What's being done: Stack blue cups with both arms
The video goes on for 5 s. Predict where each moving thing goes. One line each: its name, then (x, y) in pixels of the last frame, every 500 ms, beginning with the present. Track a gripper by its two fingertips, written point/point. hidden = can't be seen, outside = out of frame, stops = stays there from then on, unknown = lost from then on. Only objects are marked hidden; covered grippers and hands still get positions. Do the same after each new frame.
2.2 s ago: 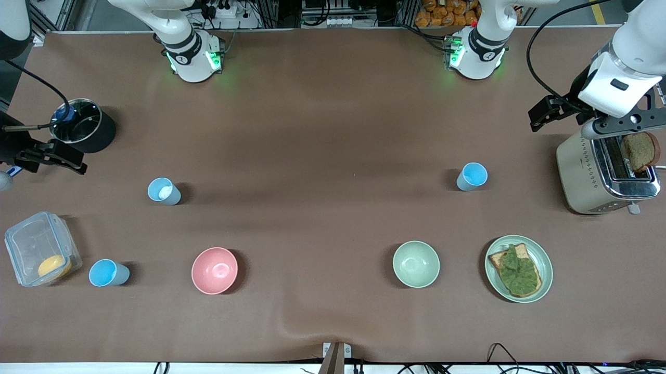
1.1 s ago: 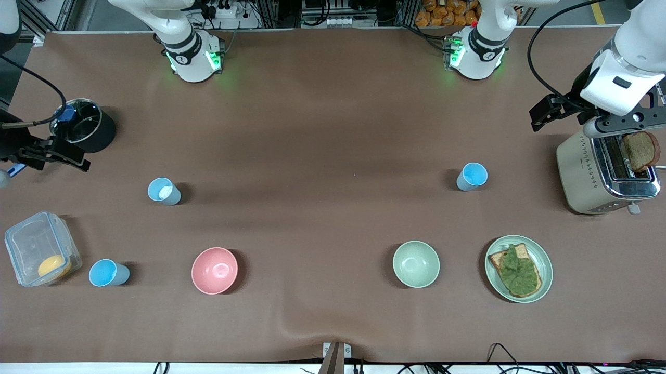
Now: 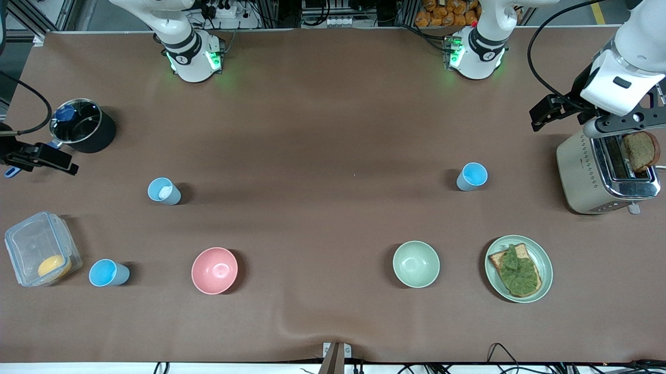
pale blue cup with white contents: (163, 191) (163, 191) (163, 191) (163, 191) (163, 191) (163, 194) (179, 200) (211, 203) hidden hidden hidden
robot's right gripper: (35, 167)/(75, 171) (62, 173)/(102, 173) (101, 196)/(137, 196) (143, 196)/(172, 196) (156, 191)/(178, 191) (168, 197)/(177, 197) (173, 194)/(174, 194) (209, 199)/(210, 199) (296, 202)/(298, 202) (313, 189)/(314, 190) (321, 187)/(322, 188)

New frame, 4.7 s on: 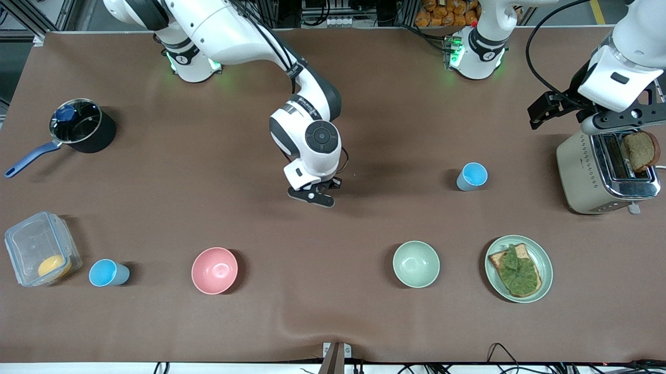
robot's left gripper: (534, 126)/(576, 120) (534, 126)/(576, 120) (534, 126)/(577, 120) (534, 126)/(577, 120) (531, 126)/(573, 120) (516, 134)/(558, 129) (509, 143)/(549, 138) (505, 147)/(545, 143) (501, 154)/(540, 150) (499, 156)/(538, 152) (485, 165)/(522, 163)
robot's right gripper: (317, 187)/(318, 187) (325, 184)/(326, 184) (319, 182)/(338, 188) (250, 196)/(282, 202) (162, 200)/(198, 202) (128, 194)/(165, 195) (130, 198)/(167, 196) stops

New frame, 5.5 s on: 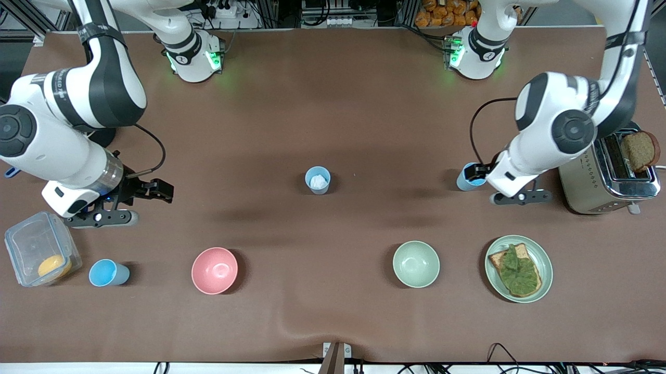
blue cup: (471, 177) hidden hidden hidden hidden hidden hidden hidden (435, 165) hidden (373, 132)
robot's left gripper: (470, 179)/(502, 177) (452, 185)/(481, 184) (448, 179)/(476, 179) (446, 174)/(473, 174) (450, 174)/(466, 173) (455, 174)/(459, 174) (458, 175)/(459, 175) (451, 177)/(452, 177) (412, 160)/(413, 160) (399, 141)/(400, 141) (375, 122)/(376, 122)
robot's right gripper: (132, 201)/(168, 199) (132, 201)/(168, 199) (132, 201)/(168, 199) (131, 201)/(167, 199) (125, 200)/(161, 200) (64, 182)/(104, 186) (42, 156)/(85, 160) (36, 151)/(77, 156) (47, 150)/(87, 153) stops

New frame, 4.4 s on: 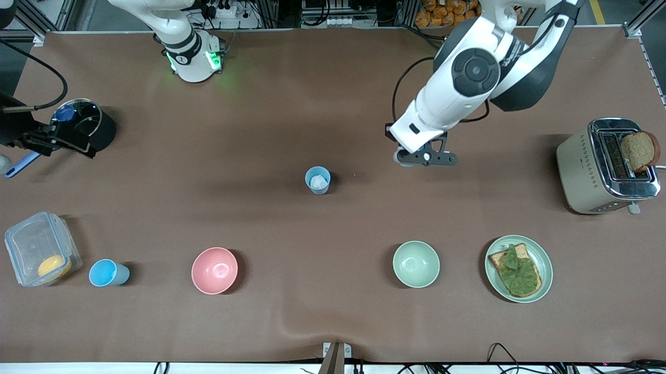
blue cup: hidden hidden (365, 137) (347, 151) (331, 161) (324, 168) (322, 172) stops
robot's left gripper: (400, 143)/(402, 143) (377, 124)/(378, 124) (350, 125)/(351, 125) (332, 142)/(333, 142) (315, 152)/(316, 152) (311, 161)/(312, 161) (309, 163)/(310, 163) (307, 165)/(309, 165) (305, 165)/(310, 165) (302, 166)/(313, 166) (309, 166)/(341, 166)
robot's right gripper: (53, 152)/(93, 154) (46, 152)/(87, 155) (64, 158)/(107, 159) (77, 163)/(119, 161) (80, 166)/(122, 164) (70, 169)/(114, 168) (49, 168)/(94, 170) (43, 156)/(87, 159) (39, 148)/(83, 152) stops

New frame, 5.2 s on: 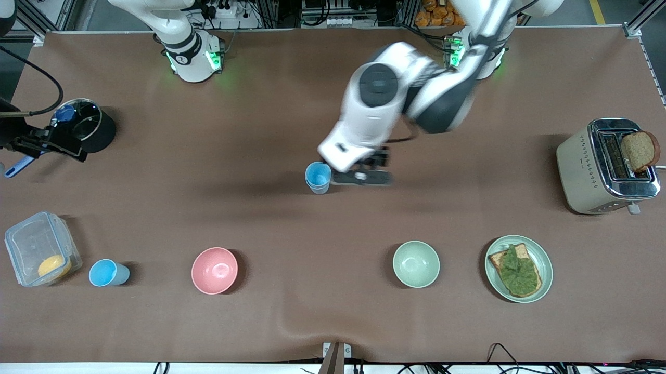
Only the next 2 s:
robot's left gripper: (334, 166)/(368, 167) (449, 155)/(487, 158) (524, 133)/(565, 134) (547, 133)/(589, 131) (573, 135)/(616, 130)

